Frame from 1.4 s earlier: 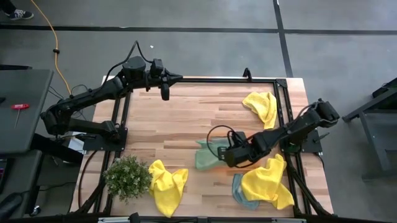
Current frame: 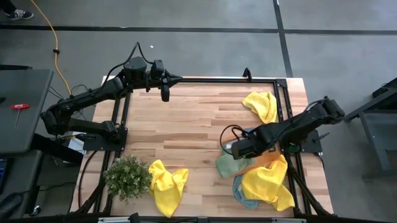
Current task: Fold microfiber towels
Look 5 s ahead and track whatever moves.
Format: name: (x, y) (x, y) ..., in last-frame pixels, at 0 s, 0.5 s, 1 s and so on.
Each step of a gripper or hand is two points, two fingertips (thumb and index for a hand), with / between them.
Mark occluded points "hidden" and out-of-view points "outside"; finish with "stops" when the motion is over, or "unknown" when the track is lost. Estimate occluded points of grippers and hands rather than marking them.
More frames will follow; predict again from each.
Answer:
green microfiber towel: (235, 160) (240, 159) (245, 157) (247, 155) (247, 155) (246, 155) (248, 155) stops
robot's right gripper: (249, 154)/(249, 154) (255, 150)/(255, 150) (242, 150)/(242, 150) (256, 154)/(256, 154) (262, 144)/(262, 144) (253, 146)/(253, 146) (259, 147)/(259, 147) (262, 145)/(270, 144) (261, 146)/(269, 143) (238, 157)/(245, 154) (234, 161)/(234, 161)

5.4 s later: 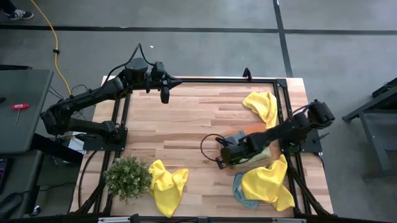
green microfiber towel: (250, 155) (226, 153) (220, 153) (220, 152) (220, 152) (220, 152) (217, 151) (210, 151) stops
orange plastic basket: (247, 146) (225, 145) (219, 144) (219, 144) (219, 144) (219, 144) (215, 143) (208, 143) stops
folded gray towel: (234, 140) (216, 136) (211, 136) (211, 136) (211, 136) (211, 136) (208, 136) (199, 137) stops
robot's left gripper: (183, 81)/(183, 81) (182, 81)/(182, 81) (178, 74)/(178, 74) (179, 80)/(179, 80) (192, 100)/(192, 100) (184, 110)/(184, 110) (183, 127)/(183, 127) (184, 124)/(184, 124) (187, 99)/(187, 99) (186, 91)/(186, 91) (188, 94)/(188, 94)
robot's right gripper: (225, 160)/(225, 160) (200, 145)/(200, 145) (202, 138)/(202, 138) (229, 138)/(229, 138) (248, 148)/(248, 148) (252, 143)/(252, 143) (243, 136)/(243, 136) (230, 134)/(230, 134) (242, 121)/(242, 121) (266, 125)/(266, 124) (261, 131)/(268, 128)

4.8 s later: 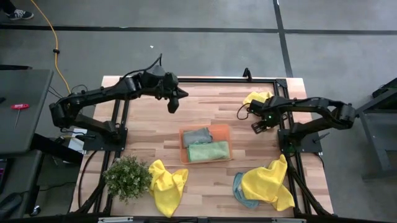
yellow microfiber towel: (262, 108) (260, 108) (258, 108) (233, 105) (226, 103) (225, 100) (225, 100) (221, 94) (217, 88) (216, 88) (211, 88)
robot's left gripper: (188, 94)/(188, 94) (188, 94)/(188, 94) (184, 83)/(184, 83) (185, 77)/(185, 77) (198, 84)/(198, 87) (215, 100)/(217, 106) (217, 97)/(219, 103) (217, 103)/(218, 107) (217, 104)/(218, 105) stops
robot's right gripper: (264, 130)/(270, 127) (263, 131)/(267, 129) (250, 121)/(250, 121) (233, 85)/(233, 85) (223, 80)/(223, 80) (220, 79)/(220, 79) (219, 80)/(219, 80) (218, 74)/(218, 74) (217, 70)/(217, 70) (217, 68)/(217, 68) (216, 66)/(216, 66)

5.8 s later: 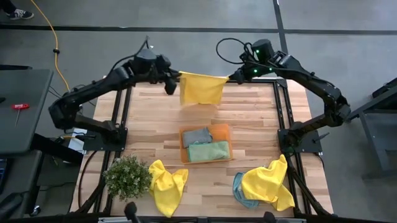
yellow microfiber towel: (202, 89) (205, 93) (207, 97) (210, 101) (211, 104) (212, 107) stops
robot's left gripper: (181, 74)/(181, 74) (177, 60)/(177, 60) (178, 69)/(178, 69) (183, 114)/(183, 114) (188, 117)/(188, 117) (188, 120)/(188, 120) stops
robot's right gripper: (230, 77)/(230, 77) (234, 65)/(234, 65) (237, 79)/(237, 79) (238, 111)/(238, 111) (242, 123)/(242, 123) (242, 123)/(243, 123) (245, 124)/(245, 119) (243, 129)/(242, 123) (234, 133)/(235, 128) (234, 125)/(237, 122) (234, 126)/(234, 120)

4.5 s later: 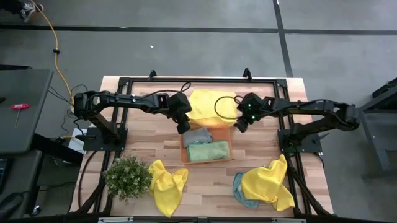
yellow microfiber towel: (212, 108) (212, 108) (212, 108) (212, 107) (212, 105) (212, 104) (212, 103) (213, 102) stops
robot's left gripper: (189, 120)/(189, 120) (190, 120)/(190, 120) (190, 120)/(190, 120) (190, 114)/(190, 114) (186, 104)/(186, 104) (186, 101)/(186, 101) (189, 94)/(189, 94) (188, 93)/(188, 94) (188, 89)/(188, 89) (185, 83)/(186, 87) (190, 91)/(191, 97)
robot's right gripper: (234, 125)/(237, 122) (234, 126)/(234, 120) (231, 122)/(231, 118) (233, 116)/(233, 115) (234, 111)/(234, 111) (236, 103)/(236, 103) (238, 98)/(238, 98) (237, 95)/(237, 95) (237, 92)/(237, 92) (238, 90)/(244, 88) (237, 101)/(243, 97)

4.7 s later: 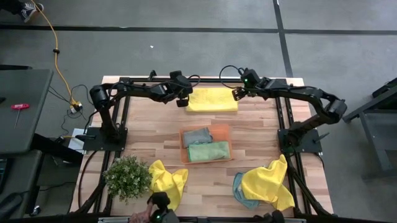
yellow microfiber towel: (212, 100) (212, 99) (212, 99) (215, 101) (217, 104) stops
human hand on the left: (151, 214)/(151, 202) (156, 216)/(155, 208) (161, 218)/(158, 214) outside outside outside outside outside outside outside outside
robot's left gripper: (185, 83)/(186, 88) (192, 94)/(193, 100) (193, 97)/(194, 101) (194, 105)/(195, 109) (195, 110)/(195, 113) (193, 112)/(193, 116) (192, 113)/(192, 117) (192, 113)/(192, 116) (191, 114)/(191, 114) stops
robot's right gripper: (238, 91)/(246, 88) (235, 101)/(242, 98) (231, 106)/(231, 106) (238, 114)/(238, 114) (243, 114)/(243, 114) (244, 110)/(244, 110) (244, 110)/(244, 110) (244, 111)/(244, 110) (243, 119)/(243, 112) (241, 121)/(240, 116) (241, 121)/(241, 121)

